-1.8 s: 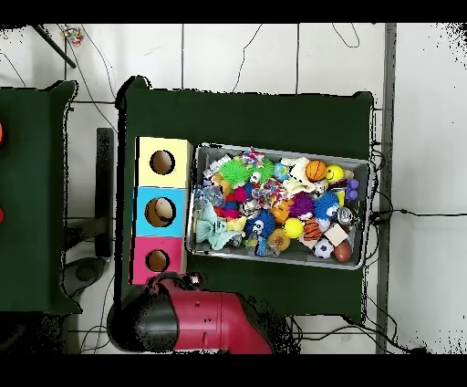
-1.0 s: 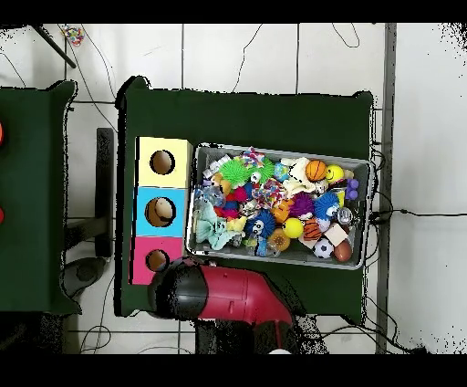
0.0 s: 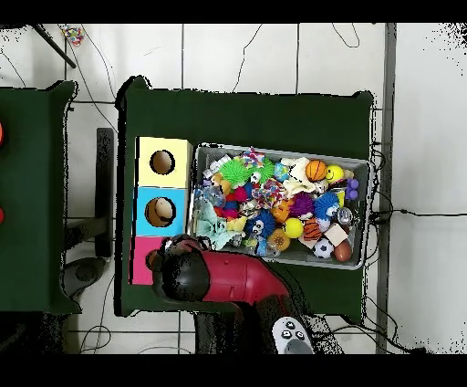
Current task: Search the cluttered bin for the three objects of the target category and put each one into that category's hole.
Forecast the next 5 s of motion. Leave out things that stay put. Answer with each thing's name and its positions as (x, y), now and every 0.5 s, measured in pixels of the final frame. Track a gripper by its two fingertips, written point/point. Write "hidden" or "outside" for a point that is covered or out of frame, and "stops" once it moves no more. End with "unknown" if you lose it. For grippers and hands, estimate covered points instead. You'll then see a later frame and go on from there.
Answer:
robot gripper: (182, 242)/(207, 240) (188, 249)/(213, 247) (197, 257)/(222, 256) (206, 267)/(231, 266) (209, 275)/(233, 276) (219, 280)/(244, 282) (232, 281)/(256, 284) (240, 280)/(265, 283) (249, 274)/(274, 278) (257, 275)/(282, 280) (262, 286)/(287, 291)

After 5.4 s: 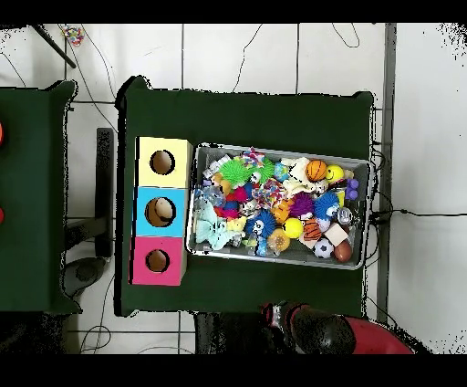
robot gripper: (266, 298)/(290, 302) (274, 300)/(299, 305) (284, 299)/(309, 304) (292, 286)/(316, 291) (294, 269)/(319, 273) (289, 260)/(314, 264) (287, 256)/(312, 260) (284, 248)/(309, 252) (280, 238)/(305, 242) (276, 233)/(300, 236) (279, 233)/(304, 237)

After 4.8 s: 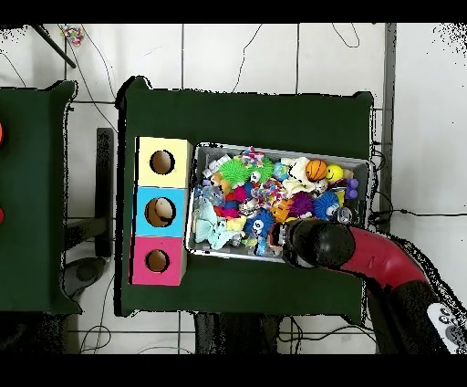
robot gripper: (274, 231)/(299, 235) (283, 234)/(308, 238) (301, 240)/(324, 245) (288, 236)/(312, 240) (276, 231)/(300, 235) (276, 231)/(300, 235) (285, 233)/(309, 236) (284, 234)/(308, 238) stops

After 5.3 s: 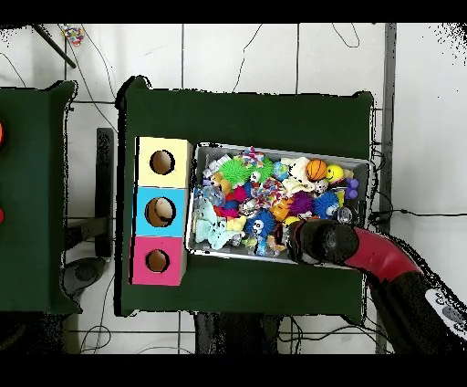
robot gripper: (279, 231)/(304, 234) (286, 227)/(310, 231) (292, 215)/(316, 220) (294, 202)/(318, 207) (289, 197)/(313, 202) (290, 197)/(314, 202) (304, 210)/(328, 215) (315, 233)/(339, 239) (308, 251)/(333, 256) (302, 261)/(327, 265) (306, 262)/(331, 268)

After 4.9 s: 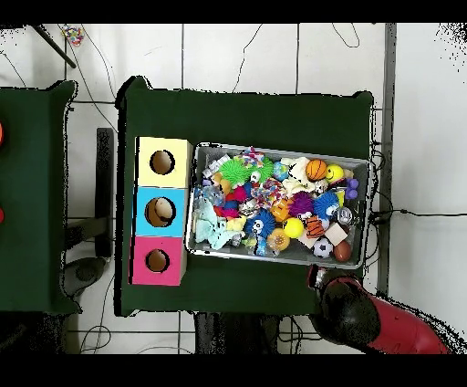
robot gripper: (305, 264)/(330, 269) (308, 260)/(332, 265) (308, 250)/(332, 256) (306, 237)/(330, 243) (300, 220)/(324, 226) (303, 211)/(327, 216) (311, 208)/(334, 213) (312, 207)/(335, 213) (311, 208)/(334, 213) (312, 211)/(335, 216) (314, 214)/(337, 220)

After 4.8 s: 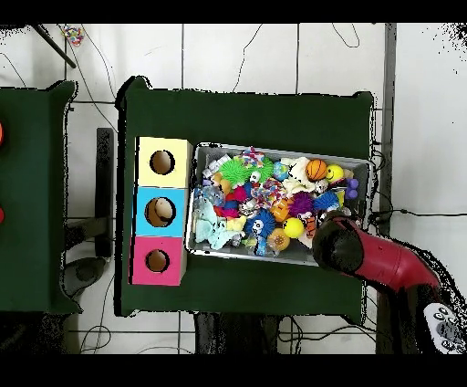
robot gripper: (316, 215)/(339, 220) (308, 213)/(332, 218) (284, 207)/(307, 210) (286, 209)/(310, 214) (289, 214)/(313, 218) (290, 219)/(313, 223) (290, 221)/(314, 226) (293, 225)/(316, 229) (299, 229)/(321, 233) (305, 233)/(323, 237) (306, 234)/(324, 238)

